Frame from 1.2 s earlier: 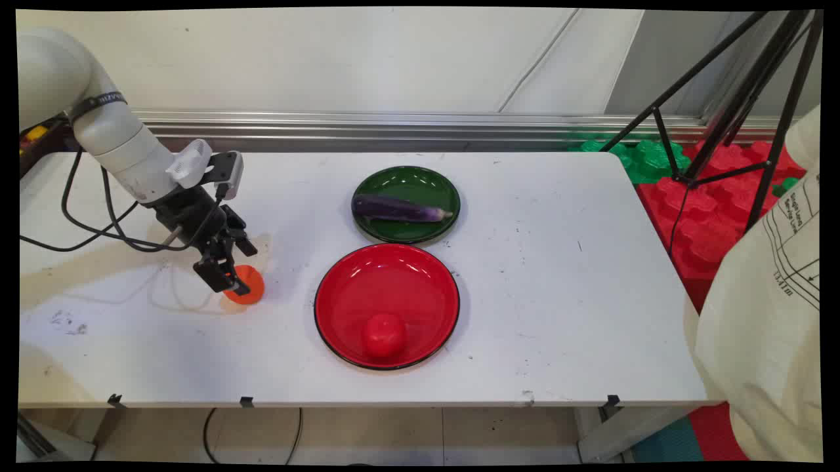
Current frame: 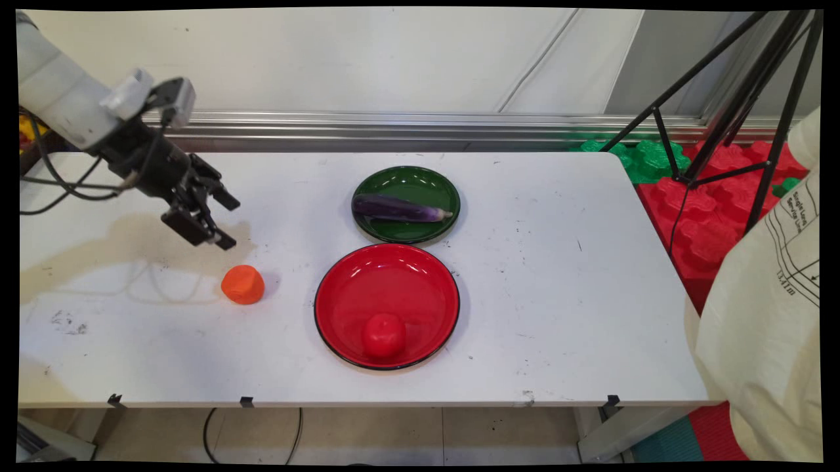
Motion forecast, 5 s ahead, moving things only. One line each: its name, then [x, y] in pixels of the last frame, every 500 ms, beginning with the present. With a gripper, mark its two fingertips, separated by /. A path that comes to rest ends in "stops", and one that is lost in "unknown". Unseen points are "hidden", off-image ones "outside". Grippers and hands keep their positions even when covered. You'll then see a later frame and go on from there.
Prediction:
purple eggplant: [399, 210] [399, 210] [399, 210] [399, 210] [399, 210] [399, 210] [399, 210] [399, 210] [400, 209] [399, 206] [397, 192]
black robot gripper: [231, 245]/[236, 206] [231, 217]/[234, 178] [258, 194]/[260, 156] [301, 180]/[302, 142] [342, 189]/[342, 154] [363, 202]/[364, 170] [368, 215]/[371, 182] [370, 220]/[374, 189] [372, 219]/[376, 196] [372, 216]/[376, 193] [366, 202]/[370, 180]

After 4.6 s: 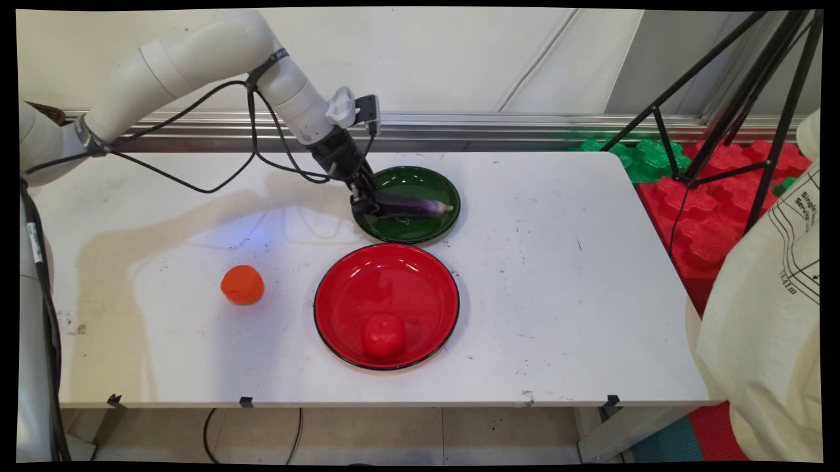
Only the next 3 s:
purple eggplant: [399, 206] [396, 189] [382, 177] [345, 183] [308, 190] [279, 200] [265, 218]
black robot gripper: [371, 215]/[375, 193] [364, 198]/[368, 177] [346, 185]/[352, 164] [309, 190]/[315, 168] [272, 196]/[278, 172] [244, 205]/[251, 180] [235, 222]/[243, 197]

